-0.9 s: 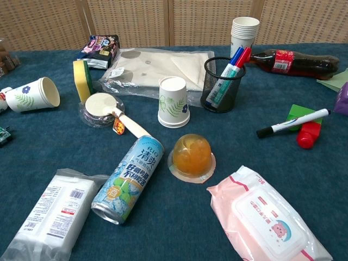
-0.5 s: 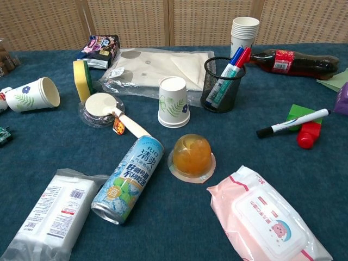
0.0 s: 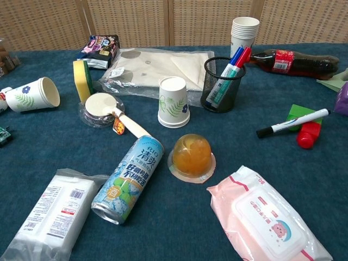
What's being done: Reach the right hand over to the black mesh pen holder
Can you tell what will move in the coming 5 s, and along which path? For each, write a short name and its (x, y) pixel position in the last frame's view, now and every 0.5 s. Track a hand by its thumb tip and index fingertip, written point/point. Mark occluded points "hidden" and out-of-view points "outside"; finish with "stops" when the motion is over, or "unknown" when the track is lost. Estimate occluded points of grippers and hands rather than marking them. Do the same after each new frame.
white marker with black cap: (293, 123) (293, 123) (293, 123) (293, 123) (293, 123) (293, 123) (295, 119) (299, 100) (299, 48) (260, 32) (239, 34)
right robot hand: outside (310, 128)/(298, 96) (294, 122)/(287, 104) (300, 122)/(294, 105) (307, 123)/(304, 110) (310, 125)/(305, 112) (311, 123)/(313, 112) (316, 104)/(317, 94) (316, 49)/(318, 37) (277, 31)/(277, 18) (255, 30)/(253, 19)

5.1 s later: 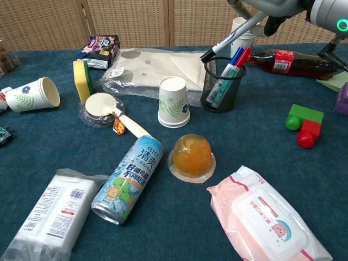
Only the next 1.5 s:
white marker with black cap: (236, 34) (237, 43) (233, 59) (230, 74)
teal marker with red cap: (230, 78) (230, 78) (227, 77) (223, 76)
right robot hand: (252, 30)/(250, 20) (255, 34)/(252, 24) (258, 37)/(243, 18) (261, 38)/(231, 4)

